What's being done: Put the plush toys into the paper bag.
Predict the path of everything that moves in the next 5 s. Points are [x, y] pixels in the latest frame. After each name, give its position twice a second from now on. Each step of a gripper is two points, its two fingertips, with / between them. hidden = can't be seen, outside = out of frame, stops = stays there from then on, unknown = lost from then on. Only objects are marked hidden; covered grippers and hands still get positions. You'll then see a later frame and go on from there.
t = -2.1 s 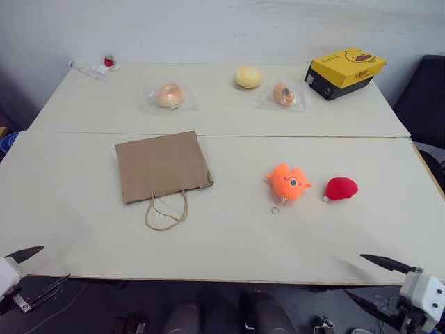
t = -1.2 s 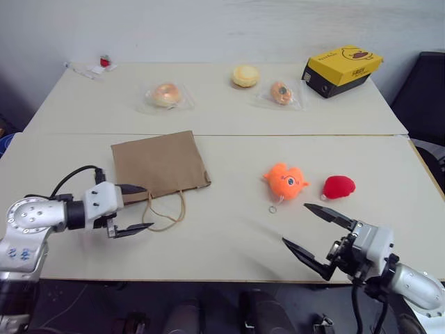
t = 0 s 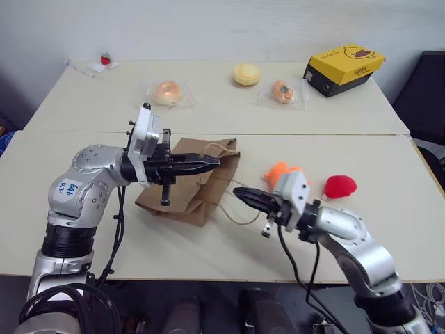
brown paper bag: [191, 181] [189, 186] [186, 194] [188, 193] [186, 195] [189, 186] stops
orange plush toy: [286, 181] [286, 181] [286, 181] [286, 181] [286, 181] [286, 181] [286, 181] [286, 181] [286, 180] [261, 180] [211, 185]
left gripper: [219, 161]/[219, 164] [220, 163]/[220, 166] [209, 146]/[210, 149] [192, 131]/[193, 134] [200, 141]/[201, 143] [207, 148]/[207, 152] [206, 147]/[206, 150] [207, 148]/[207, 152] [209, 152]/[209, 155] [208, 151]/[208, 155] [212, 148]/[212, 152]
right gripper: [234, 189]/[233, 192] [206, 187]/[205, 190] [199, 199]/[198, 201] [207, 201]/[206, 203] [212, 201]/[212, 203] [260, 183]/[251, 207] [330, 192]/[308, 220] [329, 187]/[312, 214] [289, 171]/[287, 192] [267, 178]/[268, 186] [214, 181]/[216, 189]

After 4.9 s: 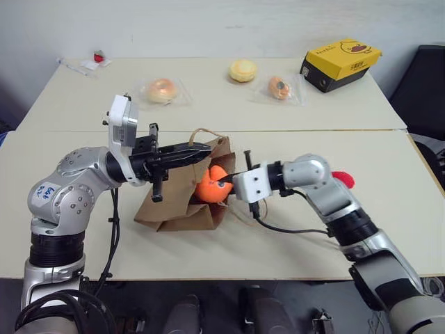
brown paper bag: [188, 189] [188, 188] [186, 192] [188, 193] [191, 196] [201, 197] [201, 196] [199, 196] [194, 204] [174, 212] [176, 217]
orange plush toy: [213, 185] [202, 184] [204, 186] [210, 193] [212, 195] [221, 195] [220, 193] [218, 196] [214, 206] [196, 212] [195, 213]
red plush toy: [340, 186] [340, 186] [340, 186] [340, 186] [340, 186] [340, 186] [347, 181] [308, 177] [227, 189] [210, 197] [222, 192]
left gripper: [211, 148]/[211, 151] [217, 150]/[217, 154] [218, 151]/[218, 154] [216, 151]/[216, 154] [223, 152]/[223, 156] [229, 152]/[229, 156] [233, 150]/[233, 154] [228, 157]/[228, 161] [230, 160]/[230, 164] [226, 165]/[226, 169] [219, 171]/[219, 175]
right gripper: [217, 181]/[219, 189] [203, 180]/[206, 190] [202, 167]/[200, 202] [292, 155]/[284, 192] [390, 238]/[378, 274] [374, 192]/[352, 217] [346, 174]/[337, 187] [304, 175]/[301, 184] [222, 184]/[220, 196] [205, 189]/[202, 204] [214, 178]/[209, 209]

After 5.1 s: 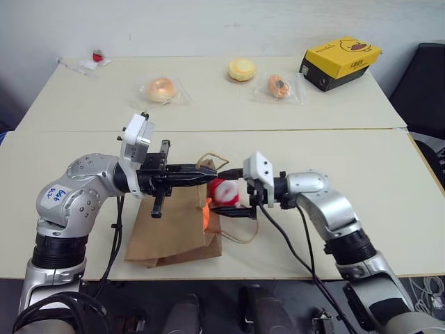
brown paper bag: [176, 218] [179, 216] [178, 215] [189, 215] [216, 212] [186, 206] [177, 196] [178, 197] [181, 198] [179, 199] [177, 201]
orange plush toy: [195, 214] [196, 210] [195, 209] [203, 206] [227, 199] [201, 207] [192, 197] [193, 197] [195, 198] [193, 199] [192, 200]
red plush toy: [224, 191] [249, 179] [259, 183] [261, 188] [247, 188] [219, 201] [208, 203] [211, 204] [217, 204] [215, 204] [211, 204]
left gripper: [217, 173]/[217, 176] [214, 173]/[214, 177] [213, 173]/[213, 176] [222, 168]/[221, 171] [242, 155]/[242, 159] [229, 168]/[229, 171] [228, 172]/[228, 175] [227, 171]/[227, 175] [225, 175]/[225, 179] stops
right gripper: [216, 175]/[210, 209] [245, 172]/[239, 201] [260, 165]/[251, 187] [253, 179]/[249, 191] [240, 178]/[236, 191] [211, 189]/[204, 204] [197, 192]/[192, 209] [213, 189]/[206, 218] [246, 180]/[239, 206] [269, 218]/[261, 225] [241, 214]/[240, 216]

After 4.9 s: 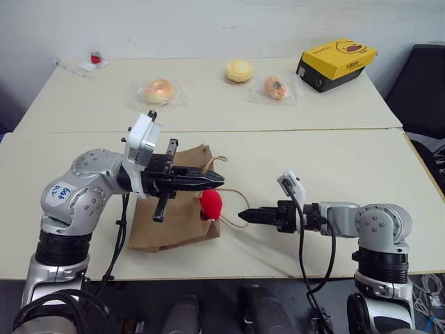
brown paper bag: [177, 201] [181, 202] [186, 204] [193, 205] [220, 186] [238, 152] [242, 155] [247, 155] [252, 155] [252, 155] [244, 151]
orange plush toy: [191, 200] [195, 201] [200, 200] [206, 198] [227, 182] [242, 153] [247, 151] [252, 153] [258, 155] [258, 155] [251, 152]
red plush toy: [211, 203] [215, 206] [219, 202] [224, 199] [246, 174] [245, 150] [239, 155] [247, 161] [254, 166] [252, 164] [238, 160]
left gripper: [225, 179]/[224, 182] [220, 171]/[219, 175] [217, 167]/[217, 170] [215, 167]/[215, 170] [213, 153]/[213, 157] [213, 115]/[214, 118] [210, 130]/[214, 137] [195, 144]/[207, 162] [181, 158]/[200, 187] [205, 161]/[231, 186] [212, 155]/[239, 179]
right gripper: [238, 214]/[238, 216] [250, 217]/[250, 219] [253, 207]/[253, 209] [253, 192]/[252, 194] [280, 141]/[280, 144] [275, 124]/[274, 126] [269, 150]/[267, 153] [283, 169]/[278, 177] [296, 188]/[289, 200] [252, 190]/[251, 192] [240, 185]/[239, 187]

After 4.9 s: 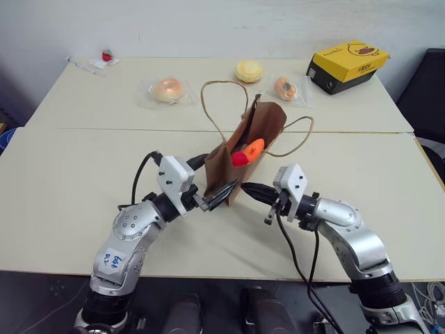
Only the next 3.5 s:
brown paper bag: [244, 151] [243, 150] [243, 159] [241, 171] [238, 185] [221, 184] [224, 201] [245, 213]
orange plush toy: [252, 152] [250, 152] [248, 159] [241, 176] [243, 192] [218, 195] [218, 212] [241, 226]
red plush toy: [239, 160] [234, 159] [227, 163] [212, 169] [210, 181] [187, 187] [187, 198] [209, 204]
left gripper: [211, 154]/[238, 180] [220, 159]/[243, 177] [218, 170]/[229, 176] [205, 175]/[210, 179] [198, 176]/[205, 191] [168, 174]/[179, 202] [161, 170]/[169, 202] [169, 163]/[179, 194]
right gripper: [241, 184]/[241, 186] [234, 186]/[234, 189] [233, 187]/[232, 189] [287, 205]/[287, 207] [315, 211]/[314, 213] [322, 195]/[312, 215] [328, 183]/[312, 212] [326, 186]/[311, 215]

